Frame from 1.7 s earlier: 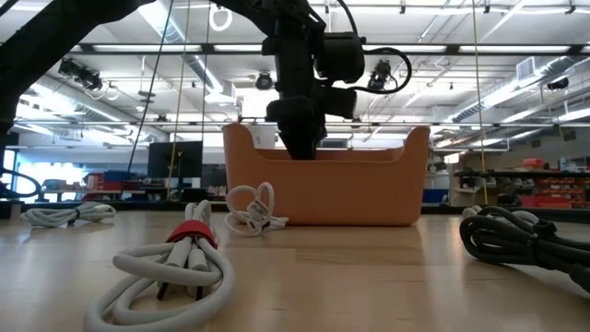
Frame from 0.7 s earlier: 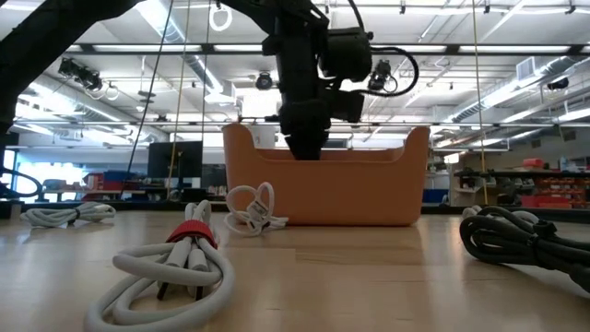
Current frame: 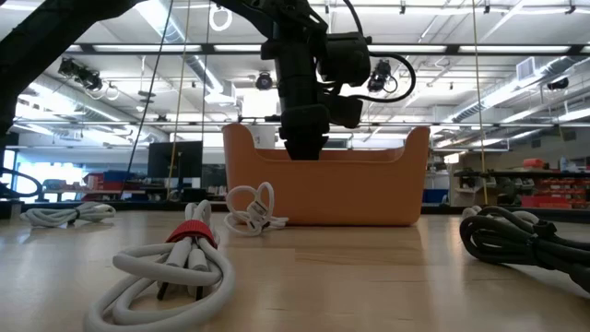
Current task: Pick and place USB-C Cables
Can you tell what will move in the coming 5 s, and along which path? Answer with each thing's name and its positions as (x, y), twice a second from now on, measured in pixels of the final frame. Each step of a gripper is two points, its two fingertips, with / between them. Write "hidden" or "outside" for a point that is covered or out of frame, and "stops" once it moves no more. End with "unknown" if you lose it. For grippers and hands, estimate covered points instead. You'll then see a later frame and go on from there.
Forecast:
white cable with black tie: (68, 215) (68, 215) (68, 215) (68, 215) (68, 215) (68, 215) (79, 215) (121, 215) (122, 215) (112, 215) (163, 191)
robot's left gripper: (312, 193)/(312, 193) (315, 193)/(316, 193) (310, 175)/(310, 175) (264, 129)/(266, 129) (192, 86)/(195, 85) (81, 122)/(98, 125) (18, 205)/(53, 212) (80, 218)/(121, 212) (92, 211)/(131, 207) (94, 231)/(125, 230) (165, 171)/(168, 170)

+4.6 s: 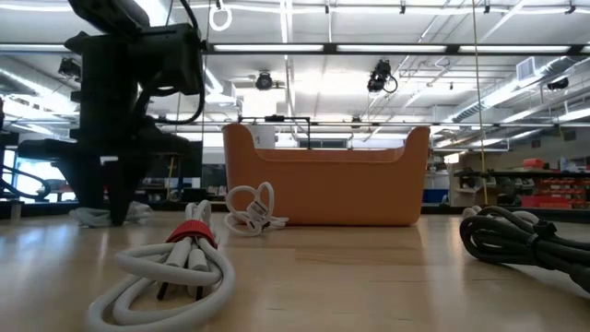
white cable with black tie: (110, 215) (176, 185) (242, 154) (295, 130) hidden hidden hidden hidden hidden hidden hidden
robot's left gripper: (92, 230)/(112, 231) (186, 137)/(188, 136) (272, 80)/(272, 79) (300, 147)/(299, 146) (311, 197)/(310, 196) (323, 178)/(323, 172) (279, 81)/(284, 72) (188, 34)/(195, 24) (60, 9)/outside outside outside

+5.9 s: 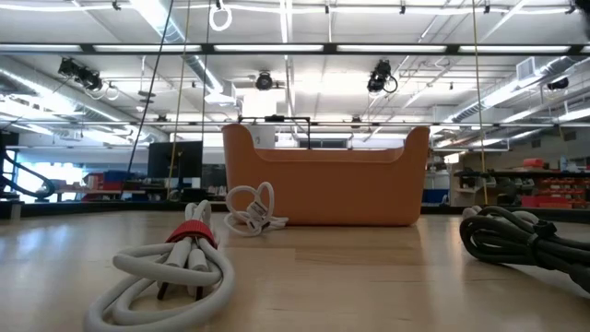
black bundled cable: (586, 17) (463, 6) (361, 52) (345, 116) hidden hidden hidden hidden hidden hidden hidden
robot's left gripper: (67, 0)/outside (80, 2)/outside (106, 13)/(106, 3) (127, 27)/(131, 21) stops
robot's right gripper: outside outside (340, 49)/(341, 55) (327, 150)/(326, 153) (331, 201)/(328, 202) (333, 195)/(326, 199) (328, 155)/(324, 161) (392, 54)/(397, 66) (469, 66)/(484, 72) (471, 167)/(511, 177) (468, 222)/(517, 237)

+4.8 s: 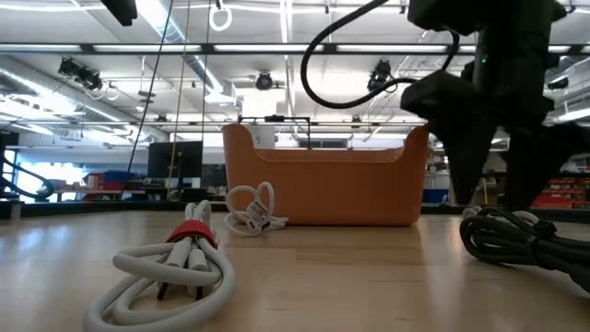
light grey bundled cable: (501, 219) (501, 219) (440, 94) (377, 105) (350, 146) hidden hidden hidden hidden hidden hidden
robot's left gripper: (128, 27)/(132, 21) (128, 28)/(132, 21) (128, 28)/(132, 21) (131, 28)/(135, 21) (140, 27)/(144, 22) (142, 27)/(147, 22) (142, 27)/(147, 22) (143, 27)/(147, 22) (143, 27)/(148, 21) (118, 29)/(128, 22) outside
robot's right gripper: (464, 203)/(513, 217) (499, 241)/(528, 247) (397, 65)/(401, 71) (352, 65)/(353, 67) (360, 159)/(359, 160) (354, 187)/(353, 187) (356, 186)/(354, 186) (362, 185)/(360, 185) (368, 183)/(360, 185) (337, 98)/(335, 99) (363, 19)/(366, 21)

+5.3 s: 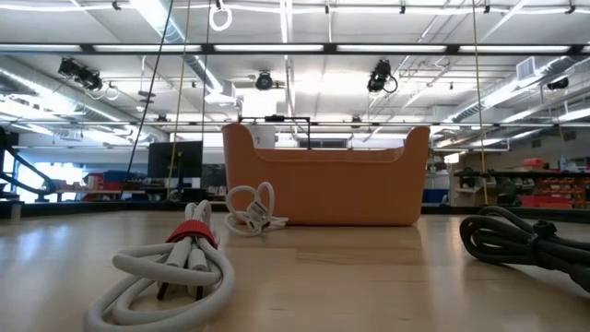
black cable with red strap: hidden hidden hidden hidden hidden hidden hidden hidden (170, 5) (211, 1) (240, 1)

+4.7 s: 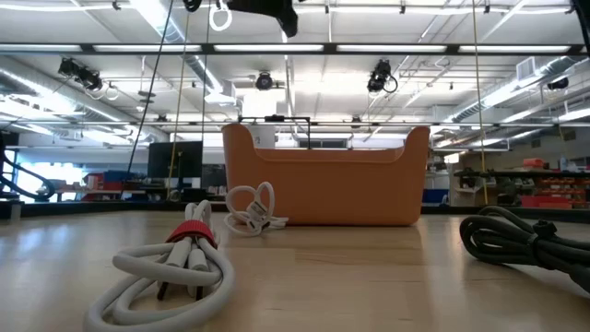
black cable with red strap: (232, 2) (244, 1) (248, 1) (250, 2) (259, 13) (298, 62) (337, 111) (353, 154) hidden hidden hidden
robot's left gripper: outside outside outside outside outside outside outside outside outside outside (171, 27)/outside
robot's right gripper: outside/(231, 1) outside outside outside (234, 18)/(234, 19) (320, 87)/(320, 88) (360, 120)/(359, 121) (378, 172)/(377, 173) (385, 187)/(385, 188) (382, 174)/(379, 176) (325, 53)/(324, 58)

